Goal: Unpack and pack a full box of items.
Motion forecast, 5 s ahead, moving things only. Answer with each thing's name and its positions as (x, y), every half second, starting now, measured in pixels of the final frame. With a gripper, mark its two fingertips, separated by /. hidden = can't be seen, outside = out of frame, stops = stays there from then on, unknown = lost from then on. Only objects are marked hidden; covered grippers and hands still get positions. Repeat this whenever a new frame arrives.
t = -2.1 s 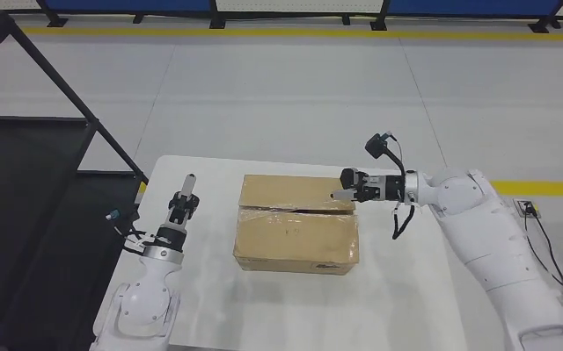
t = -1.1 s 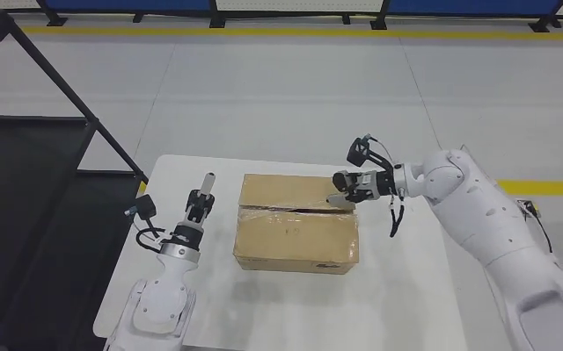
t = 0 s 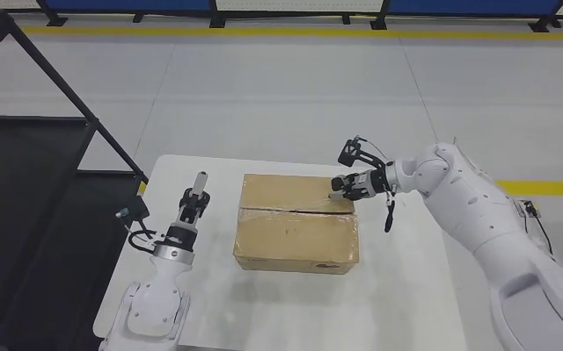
robot's left gripper: (197, 193)/(203, 174) (197, 193)/(203, 175) (201, 194)/(208, 176) (202, 195)/(208, 177) (200, 197)/(204, 179) (203, 198)/(210, 180) (206, 198)/(213, 181) (203, 199)/(211, 181) (203, 198)/(210, 180) (201, 198)/(207, 180) (214, 200)/(226, 183)
robot's right gripper: (327, 199)/(332, 187) (326, 192)/(326, 192) (329, 193)/(329, 192) (333, 199)/(338, 192) (341, 213)/(349, 180) (341, 216)/(348, 165) (331, 216)/(336, 161) (334, 205)/(333, 182) (333, 210)/(332, 191) (327, 197)/(327, 196) (321, 195)/(321, 194)

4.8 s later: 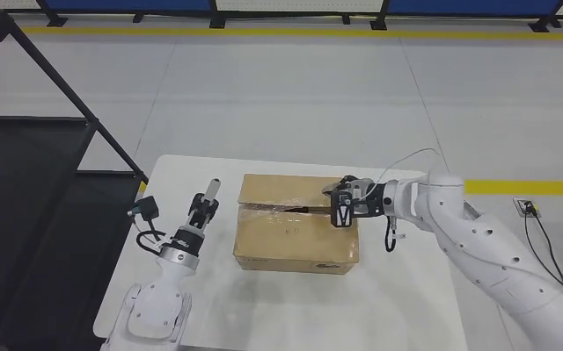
clear packing tape strip: (291, 206) (288, 206) (286, 205) (283, 206) (284, 206) (287, 208) (292, 211) (297, 212) stops
robot's left gripper: (207, 198)/(216, 181) (229, 198)/(241, 178) (242, 191)/(255, 171) (247, 196)/(262, 180) (247, 197)/(260, 181) (251, 199)/(266, 183) (252, 203)/(266, 188) (252, 206)/(268, 192) stops
robot's right gripper: (322, 193)/(322, 193) (319, 195)/(319, 194) (314, 194)/(314, 193) (307, 194)/(308, 193) (301, 197)/(301, 196) (317, 201)/(317, 201) (331, 205)/(331, 205) (340, 209)/(340, 209) (339, 209)/(339, 209) (339, 218)/(342, 205) (342, 218)/(346, 201)

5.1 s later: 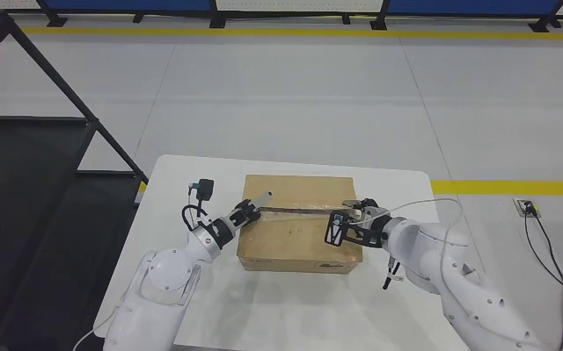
clear packing tape strip: (300, 215) (301, 216) (300, 216) (299, 216) (299, 216) (299, 216) (298, 216) (293, 214) (289, 212) (278, 211) (273, 209)
robot's left gripper: (253, 207)/(269, 193) (254, 208)/(270, 194) (254, 205)/(268, 192) (248, 208)/(261, 195) (241, 207)/(251, 193) (240, 207)/(250, 193) (241, 207)/(252, 193) (242, 206)/(252, 192) (240, 205)/(250, 190) (237, 209)/(248, 193) (241, 212)/(255, 194)
robot's right gripper: (343, 219)/(347, 201) (346, 219)/(351, 200) (348, 215)/(359, 191) (341, 228)/(358, 174) (345, 235)/(359, 182) (336, 227)/(343, 196) (335, 218)/(336, 212) (326, 201)/(327, 200) (317, 199)/(317, 199) (298, 192)/(298, 192) (292, 193)/(292, 192)

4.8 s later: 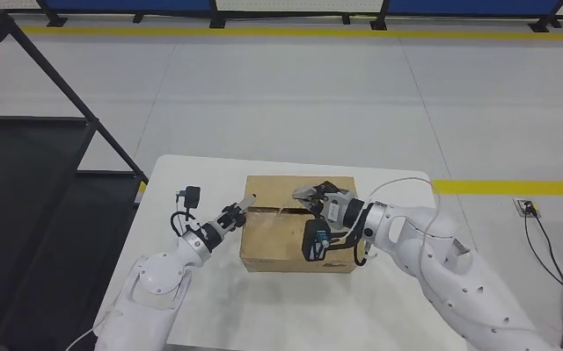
clear packing tape strip: (274, 210) (272, 208) (267, 207) (263, 205) (258, 203) (255, 204) (261, 206) (263, 206) (266, 204) (270, 202) (264, 195)
robot's left gripper: (240, 213)/(254, 195) (240, 210)/(253, 192) (238, 208)/(248, 191) (238, 211)/(250, 194) (238, 211)/(248, 193) (227, 200)/(220, 180) (240, 208)/(237, 189) (245, 211)/(246, 189) (246, 211)/(247, 189) (245, 209)/(245, 187) (235, 202)/(232, 179)
robot's right gripper: (293, 193)/(293, 193) (288, 191)/(288, 191) (287, 192)/(287, 192) (268, 197)/(268, 197) (257, 198)/(257, 198) (256, 198)/(256, 197) (263, 196)/(263, 196) (265, 198)/(265, 197) (268, 197)/(268, 197) (289, 186)/(289, 186) (289, 178)/(289, 177)

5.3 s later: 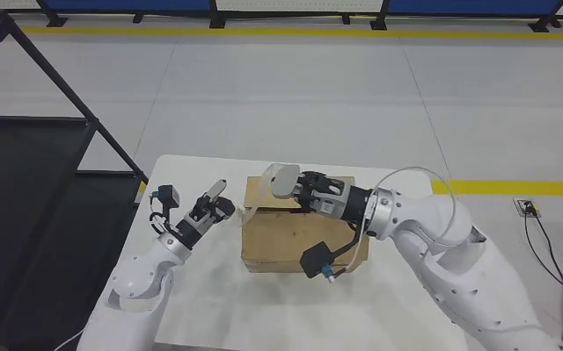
clear packing tape strip: (260, 190) (253, 190) (253, 190) (255, 188) (255, 186) (256, 185) (258, 184) (260, 183) (262, 183) (271, 185) (283, 188)
robot's left gripper: (229, 203)/(223, 180) (222, 215)/(218, 195) (227, 223)/(238, 216) (222, 221)/(240, 212) (222, 221)/(236, 212) (228, 217)/(238, 212) (231, 218)/(238, 213) (234, 214)/(234, 214) (224, 203)/(224, 203) (220, 198)/(220, 198) (226, 197)/(226, 197)
robot's right gripper: (271, 182)/(271, 182) (260, 181)/(260, 181) (261, 180)/(261, 180) (263, 179)/(263, 178) (265, 176)/(265, 176) (266, 176)/(266, 176) (264, 178)/(264, 177) (265, 180)/(265, 180) (274, 175)/(274, 175) (296, 160)/(296, 160) (332, 174)/(332, 173)

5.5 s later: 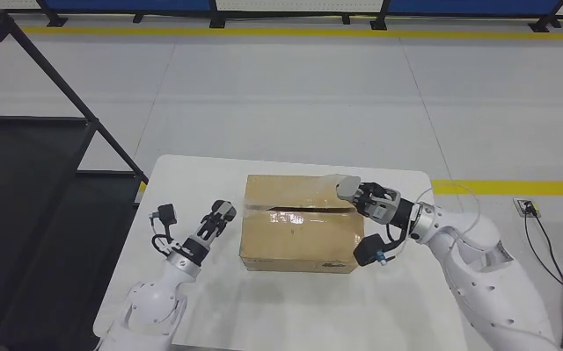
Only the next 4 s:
robot's left gripper: (229, 202)/(229, 201) (231, 202)/(231, 202) (233, 203)/(233, 202) (231, 208)/(234, 199) (229, 205)/(232, 197) (223, 202)/(225, 193) (234, 207)/(236, 199) (229, 199)/(229, 192) (233, 198)/(239, 184)
robot's right gripper: (335, 187)/(335, 187) (339, 186)/(339, 186) (339, 188)/(339, 187) (341, 187)/(341, 187) (343, 192)/(343, 191) (344, 197)/(344, 197) (345, 200)/(345, 200) stops

